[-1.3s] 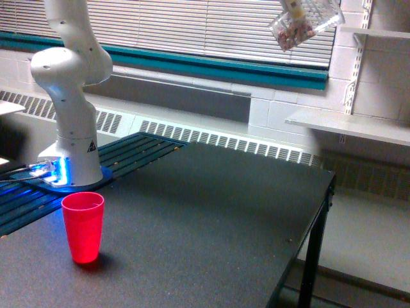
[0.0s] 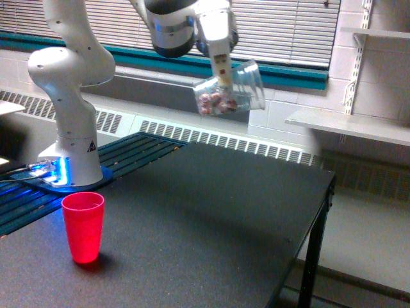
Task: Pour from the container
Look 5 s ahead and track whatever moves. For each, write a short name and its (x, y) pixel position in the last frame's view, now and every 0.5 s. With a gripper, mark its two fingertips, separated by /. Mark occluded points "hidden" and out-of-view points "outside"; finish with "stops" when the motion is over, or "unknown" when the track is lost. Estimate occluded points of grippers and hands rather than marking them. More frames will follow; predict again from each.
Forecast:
clear plastic cup: (231, 90) (192, 100) (153, 109) (111, 124) (72, 137) (42, 147) (38, 158) (44, 162) (44, 166) stops
red and white candies: (217, 104) (178, 112) (139, 120) (97, 133) (58, 144) (30, 153) (30, 164) (38, 169) (46, 177) hidden hidden
gripper: (230, 98)/(230, 100) (187, 107)/(188, 109) (155, 115)/(156, 117) (117, 125)/(119, 127) (76, 138)/(77, 141) (43, 147)/(44, 150) (38, 157)/(39, 159) (44, 161)/(44, 163) (44, 166)/(44, 168) stops

